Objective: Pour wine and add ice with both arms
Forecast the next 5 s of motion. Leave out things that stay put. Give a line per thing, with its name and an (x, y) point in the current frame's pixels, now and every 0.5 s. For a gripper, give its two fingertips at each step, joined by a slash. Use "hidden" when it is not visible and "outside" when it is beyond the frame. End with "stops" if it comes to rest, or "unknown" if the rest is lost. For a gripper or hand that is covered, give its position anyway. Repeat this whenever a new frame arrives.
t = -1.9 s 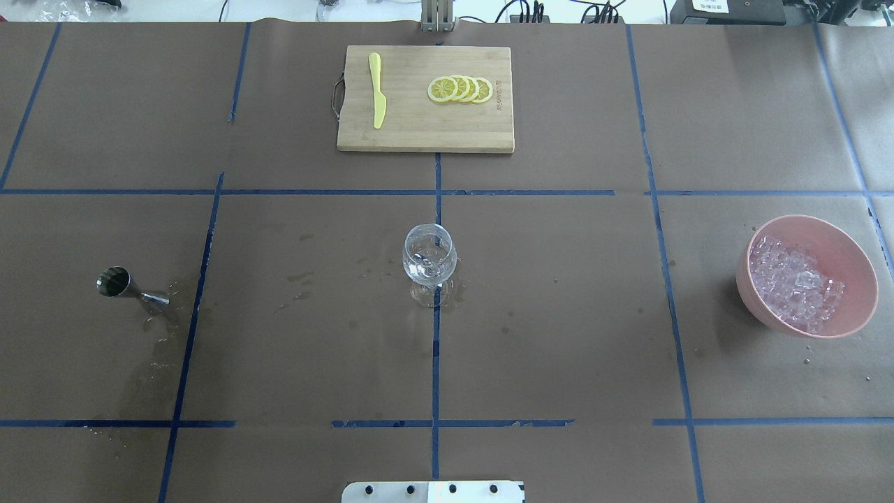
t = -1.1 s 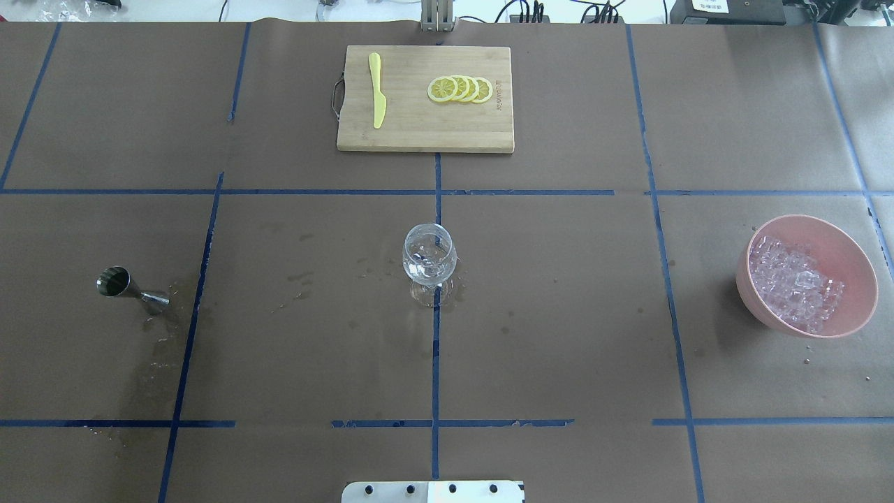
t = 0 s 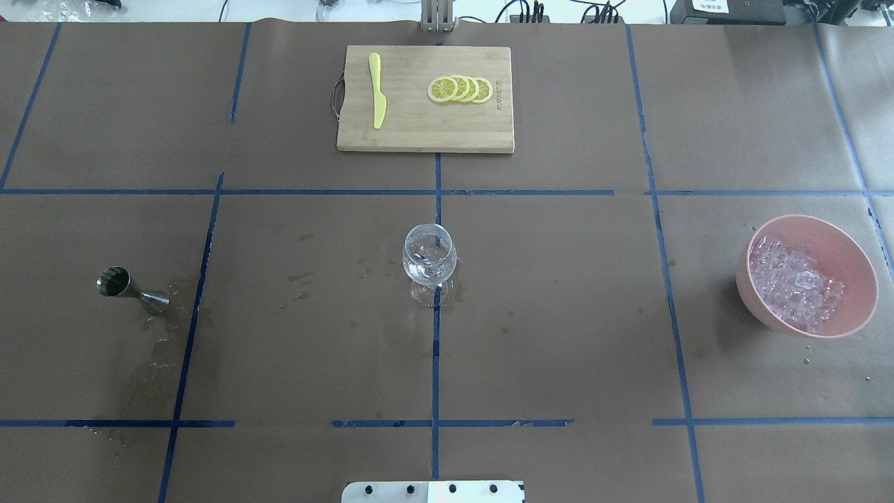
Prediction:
robot's left gripper: outside outside/(36, 265) (49, 313)/(96, 316) (83, 360)/(132, 357) (95, 349)/(145, 344) (90, 324)/(143, 321) (106, 306)/(160, 306) (116, 297)/(166, 296) (123, 296)/(167, 296) (123, 292)/(163, 292) (127, 290)/(161, 290)

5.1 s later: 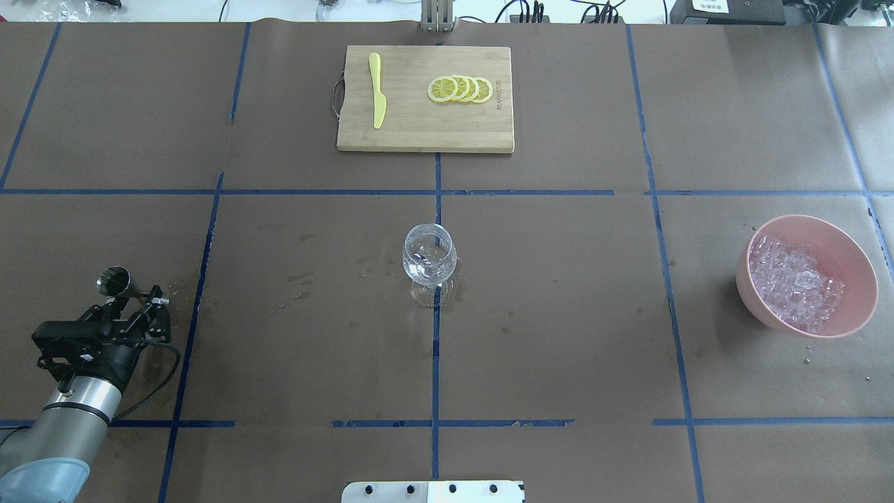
steel jigger: (130, 288) (138, 281) (168, 256) (216, 241) (307, 220) (354, 213) (386, 239) (394, 245) (390, 233) (386, 231) (381, 231)
robot's left gripper: (128, 289)/(161, 289) (139, 283)/(152, 283) (166, 257)/(180, 257) (256, 230)/(270, 232) (329, 215)/(344, 218) (351, 210)/(366, 216) (371, 243)/(382, 253) (378, 249)/(387, 261) (373, 229)/(380, 241) (366, 223)/(372, 236) (373, 220)/(376, 234)

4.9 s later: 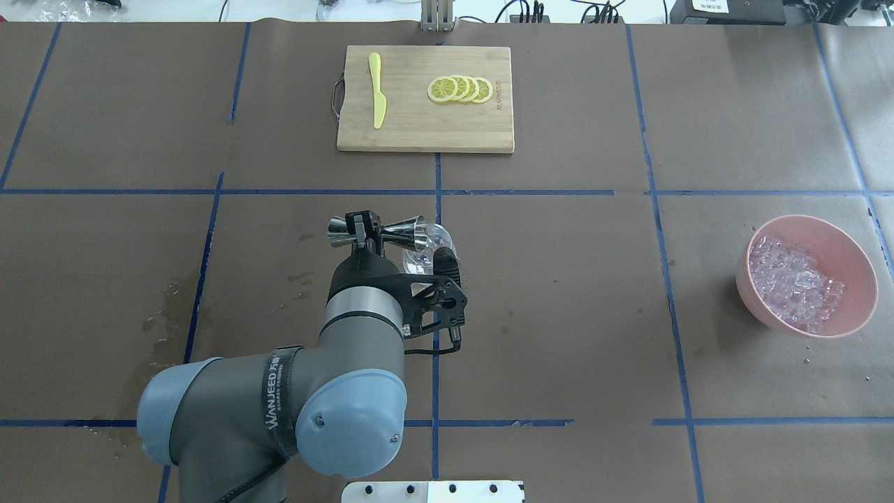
steel jigger: (381, 232) (376, 222) (371, 212) (352, 206) (286, 215) (185, 238) (110, 257) (108, 272) (104, 281) stops
robot's left gripper: (372, 221)/(375, 234) (374, 216)/(375, 230) (369, 206)/(372, 220) (342, 200)/(351, 212) (279, 219)/(292, 227) (175, 245)/(188, 251) (105, 254)/(117, 258) (116, 278)/(127, 280) (116, 281)/(127, 283) stops

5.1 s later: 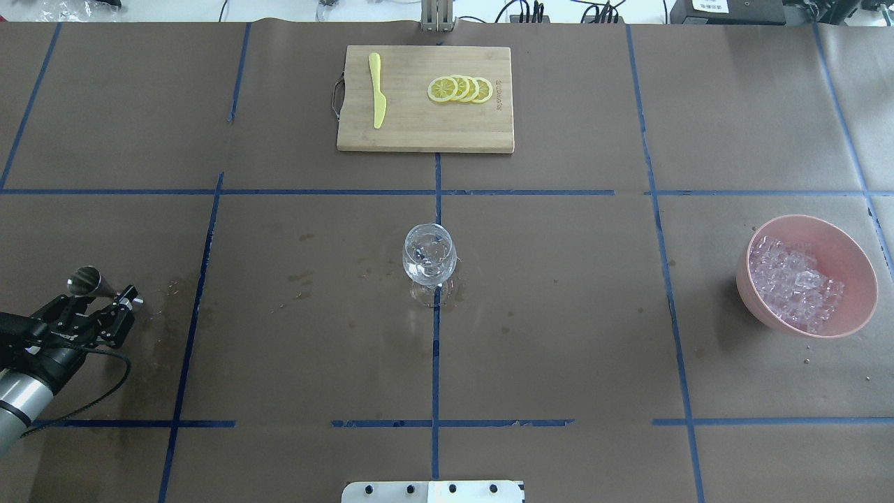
clear ice cube: (806, 281) (806, 281) (806, 281) (806, 281) (806, 281) (806, 281) (806, 281) (805, 282) (768, 279) (659, 262) (550, 244)
robot's left gripper: (107, 283)/(134, 288) (109, 292)/(140, 300) (84, 316)/(120, 331) (29, 338)/(73, 364) outside outside outside outside outside outside outside
robot's right gripper: outside outside outside outside (835, 220)/(883, 230) (781, 250)/(830, 262) (775, 273)/(825, 286) (783, 285)/(821, 295) (788, 285)/(803, 288) (763, 239)/(777, 244) (598, 203)/(612, 211)

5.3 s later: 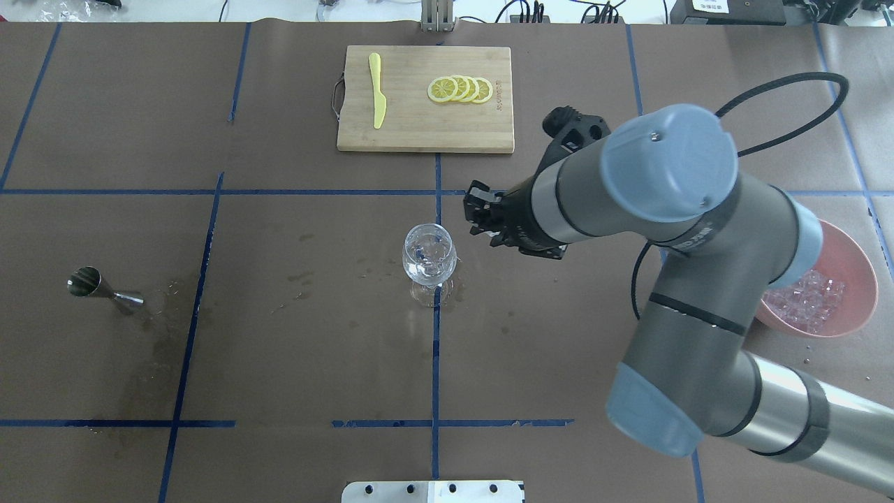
clear ice cube: (475, 232) (416, 243) (419, 250) (427, 257) stops
robot's right gripper: (475, 228)/(491, 238) (407, 236)/(424, 247) (404, 236)/(422, 247) (416, 212)/(472, 250) (585, 175)/(641, 202) (788, 150)/(846, 157) outside outside outside outside outside

